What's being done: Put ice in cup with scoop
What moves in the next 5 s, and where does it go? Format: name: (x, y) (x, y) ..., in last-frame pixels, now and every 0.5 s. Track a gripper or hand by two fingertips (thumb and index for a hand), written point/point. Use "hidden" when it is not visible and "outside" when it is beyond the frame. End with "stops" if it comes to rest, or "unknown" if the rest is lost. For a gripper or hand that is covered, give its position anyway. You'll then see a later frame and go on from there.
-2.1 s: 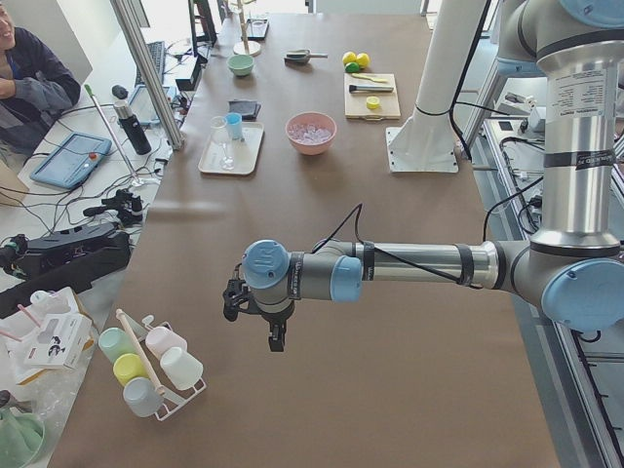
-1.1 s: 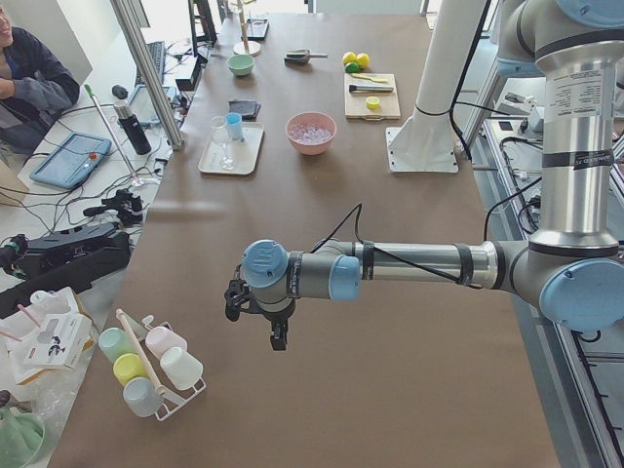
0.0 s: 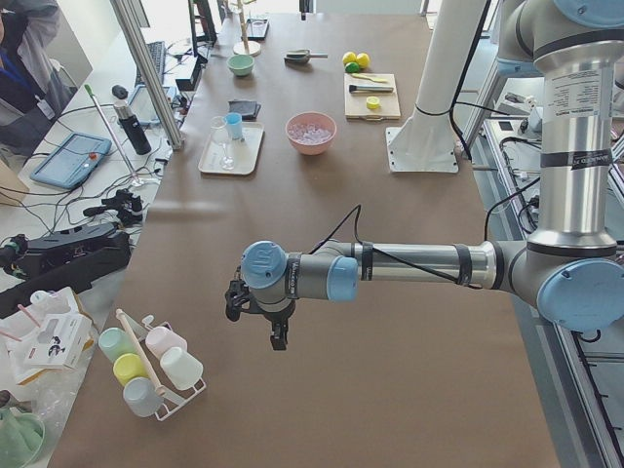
metal ice scoop: (302, 57) (302, 57) (302, 57) (302, 57) (302, 57) (302, 57) (302, 56) (300, 51) (298, 48) (294, 45) (290, 42)
robot's left gripper: (284, 342)/(286, 308) (282, 342)/(285, 307) (282, 340)/(285, 306) (279, 335)/(282, 301) (274, 320)/(281, 288) (271, 267)/(285, 242) (276, 214)/(295, 195) (299, 185)/(320, 172) (305, 168)/(327, 157) (299, 164)/(322, 158) (300, 161)/(323, 158)
robot's right gripper: (303, 22)/(306, 15) (305, 31)/(313, 24) (309, 44)/(316, 37) (314, 56)/(320, 47) (317, 61)/(322, 52) (318, 64)/(322, 54) (319, 64)/(321, 59) (318, 61)/(319, 59) (318, 53)/(318, 50) (313, 47)/(313, 45) (308, 43)/(307, 41)

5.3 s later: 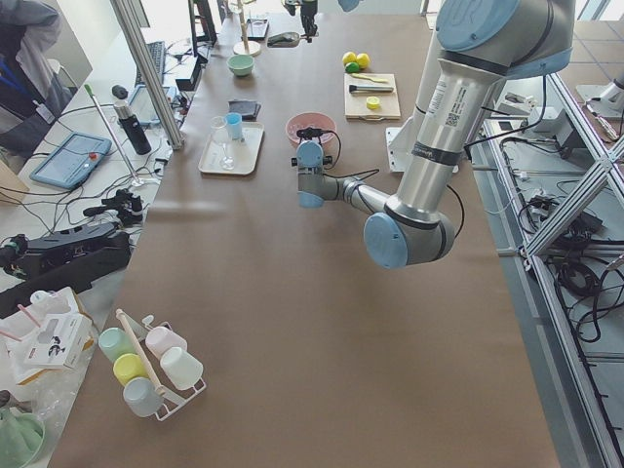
metal ice scoop: (288, 40) (299, 49) (310, 58) (317, 65) (318, 71) (314, 77) (310, 82) (306, 91) (304, 100) (309, 106) (314, 112)
bystander's hand: outside outside outside (16, 80)/(23, 88) (3, 82)/(7, 89) outside outside outside outside outside outside
robot's right gripper: (309, 44)/(307, 42) (316, 50)/(313, 47) (323, 55)/(319, 53) (326, 53)/(322, 52) (325, 55)/(321, 54) (319, 59)/(315, 58) (315, 59)/(311, 58) (308, 65)/(303, 65) (307, 72)/(302, 72) (313, 74)/(308, 74) (317, 77)/(312, 77)

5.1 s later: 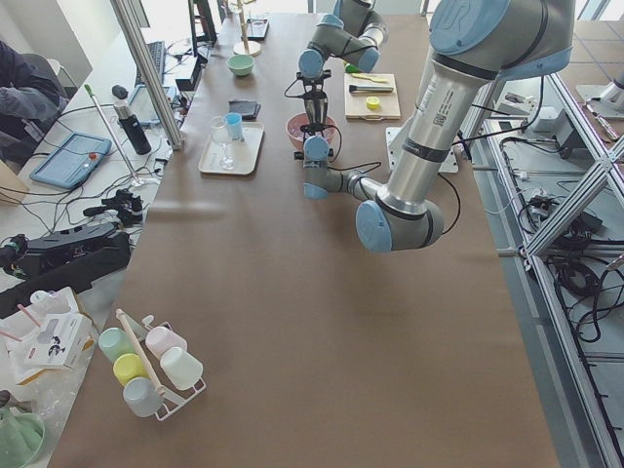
metal ice scoop: (315, 113) (311, 117) (308, 118) (307, 116) (306, 114) (304, 111) (303, 105) (302, 98) (292, 90) (282, 81) (269, 79)
robot's left gripper: (300, 156)/(322, 155) (301, 156)/(322, 155) (301, 156)/(322, 155) (300, 158)/(322, 156) (297, 158)/(318, 155) (288, 157)/(310, 154) (288, 157)/(309, 154) (292, 158)/(313, 154) (297, 161)/(318, 157) (298, 163)/(320, 158) (291, 170)/(313, 162)
robot's right gripper: (317, 78)/(312, 79) (314, 87)/(309, 87) (312, 95)/(307, 95) (313, 100)/(308, 99) (312, 103)/(308, 102) (312, 103)/(308, 102) (312, 101)/(308, 99) (313, 97)/(309, 94) (309, 88)/(305, 86) (304, 78)/(301, 76) (295, 73)/(292, 70)

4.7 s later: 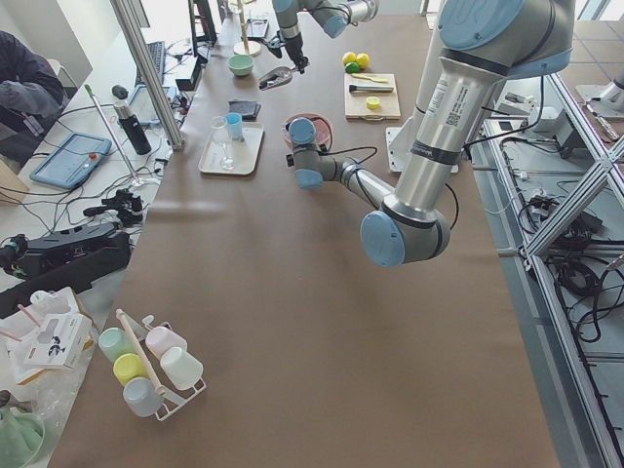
metal ice scoop: (278, 77) (261, 81) (252, 84) (248, 86) (244, 88) (242, 85) (240, 81) (250, 72) (265, 60) (280, 47) (287, 52)
robot's left gripper: (295, 164)/(317, 158) (290, 178)/(311, 168) (279, 199)/(299, 188) (265, 211)/(288, 205) (264, 218)/(288, 213) (261, 246)/(284, 234) (261, 288)/(281, 269) (266, 333)/(279, 303) (277, 351)/(285, 316) (283, 353)/(285, 316) (284, 358)/(285, 321)
robot's right gripper: (302, 74)/(299, 72) (286, 72)/(283, 70) (274, 70)/(271, 68) (269, 70)/(265, 68) (266, 70)/(262, 68) (263, 68)/(259, 66) (262, 67)/(258, 65) (268, 45)/(265, 43) (293, 34)/(291, 31) (303, 46)/(303, 43) (309, 70)/(309, 67)

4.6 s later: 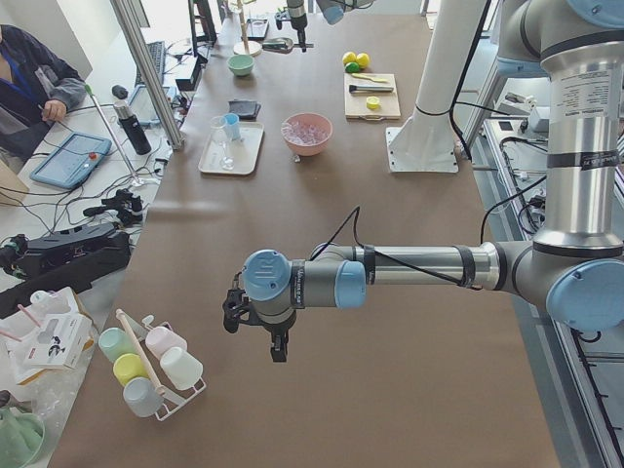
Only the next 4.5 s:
metal ice scoop: (283, 45) (288, 54) (292, 63) (297, 69) stops
robot's right gripper: (304, 52)/(304, 49) (310, 71)/(310, 68) (314, 74)/(314, 71) (318, 74)/(318, 72) (318, 77)/(319, 71) (306, 64)/(309, 54) (293, 30)/(298, 22) (306, 9)/(307, 2) (313, 10)/(314, 4) (313, 10)/(314, 4)

